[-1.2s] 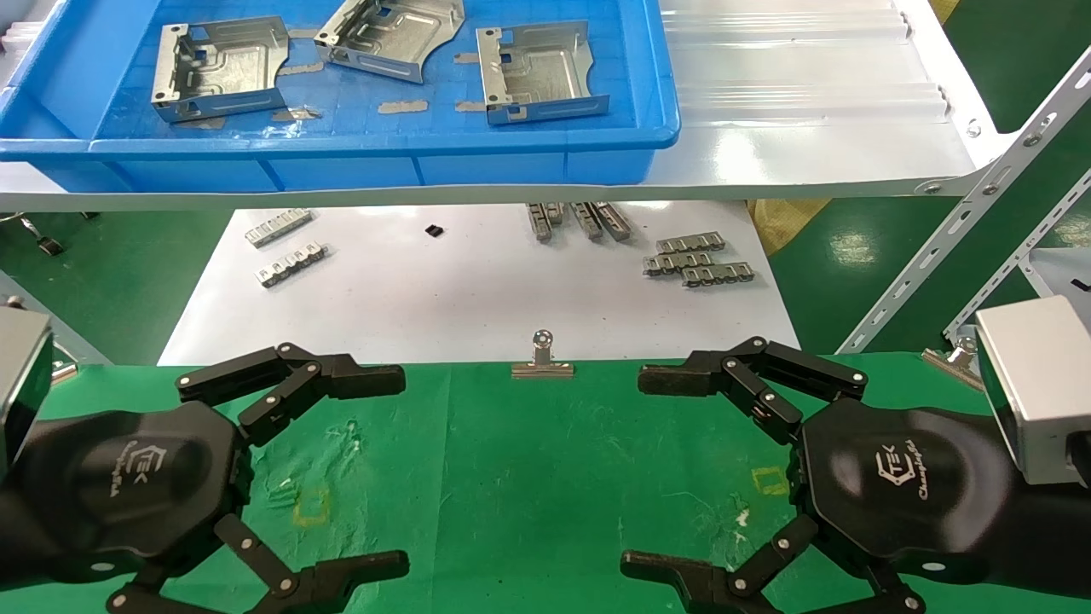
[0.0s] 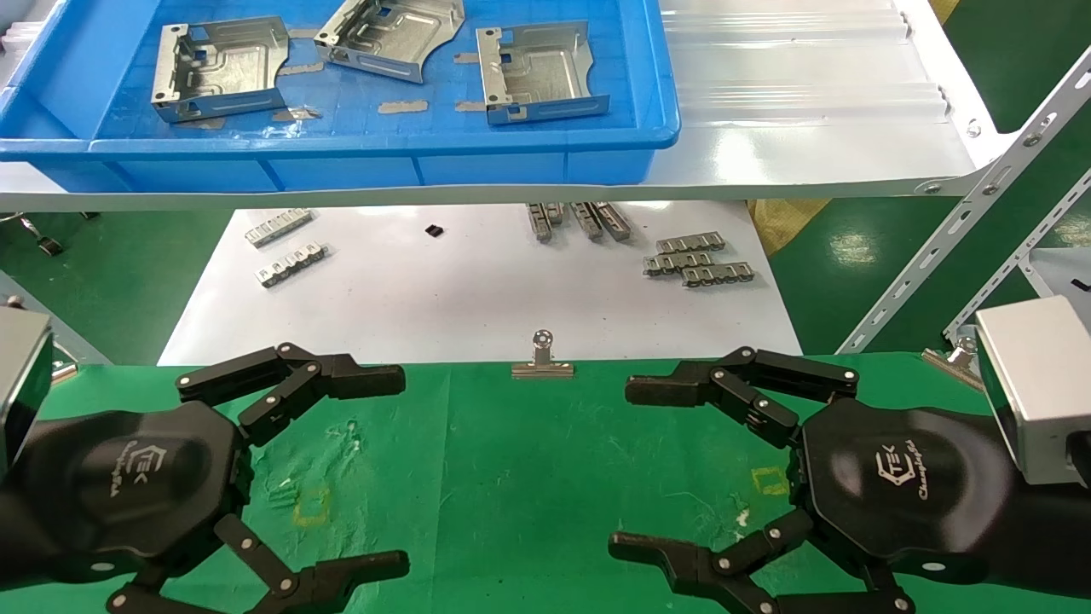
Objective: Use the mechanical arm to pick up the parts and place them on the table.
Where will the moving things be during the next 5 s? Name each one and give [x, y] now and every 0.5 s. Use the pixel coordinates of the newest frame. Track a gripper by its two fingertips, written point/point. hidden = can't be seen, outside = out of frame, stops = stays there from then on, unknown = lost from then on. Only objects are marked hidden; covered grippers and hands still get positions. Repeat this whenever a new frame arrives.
silver sheet-metal bracket: [390, 31] [390, 31] [390, 31] [390, 31] [390, 31] [389, 32] [386, 35] [379, 19] [410, 15] [390, 115] [311, 387]
robot's left gripper: [386, 556]/[384, 403] [386, 552]/[384, 399] [409, 265]/[377, 152] outside [435, 7]/outside [391, 2]/outside [365, 11]/outside outside outside [399, 78]/[395, 63] [344, 351]/[344, 337]
robot's right gripper: [622, 551]/[630, 394] [606, 510]/[612, 422] [601, 476]/[603, 451] [601, 468]/[602, 459] [601, 468]/[602, 459] [601, 478]/[604, 449] [607, 514]/[614, 419] [623, 554]/[631, 392] [631, 568]/[639, 384] stops

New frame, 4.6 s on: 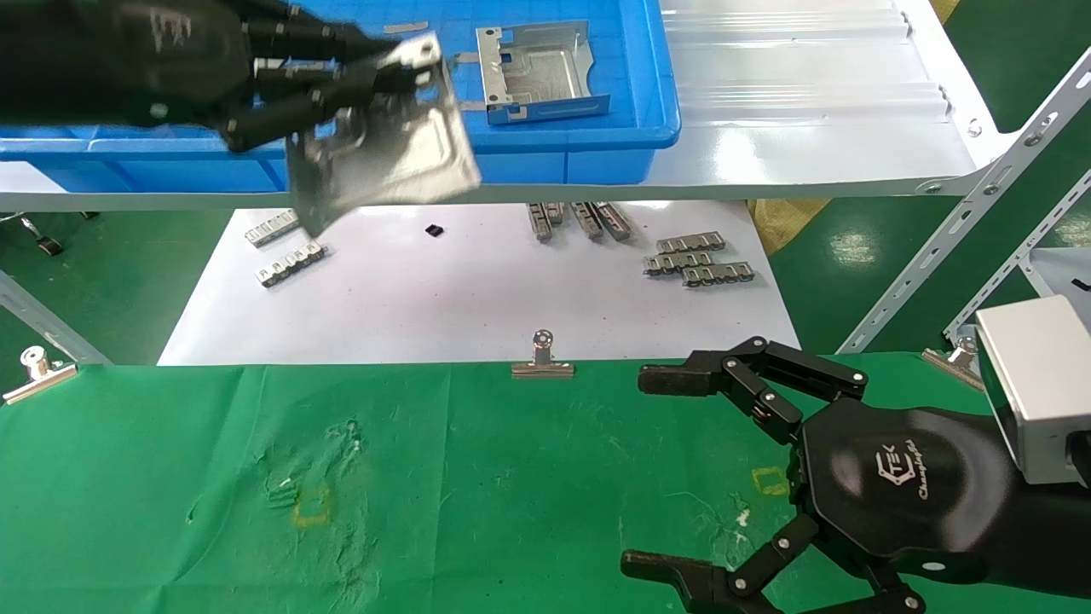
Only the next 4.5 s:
silver sheet-metal bracket: [384, 140] [293, 449] [305, 495] [316, 542] [318, 540] stops
robot's left gripper: [385, 114]/[382, 98] [338, 402]/[340, 389] [338, 501]/[340, 489] [340, 508]/[344, 495] [320, 491]/[327, 459] [326, 480]/[330, 412] [330, 472]/[326, 385] [357, 477]/[351, 384] [382, 483]/[374, 380] [391, 500]/[384, 382]

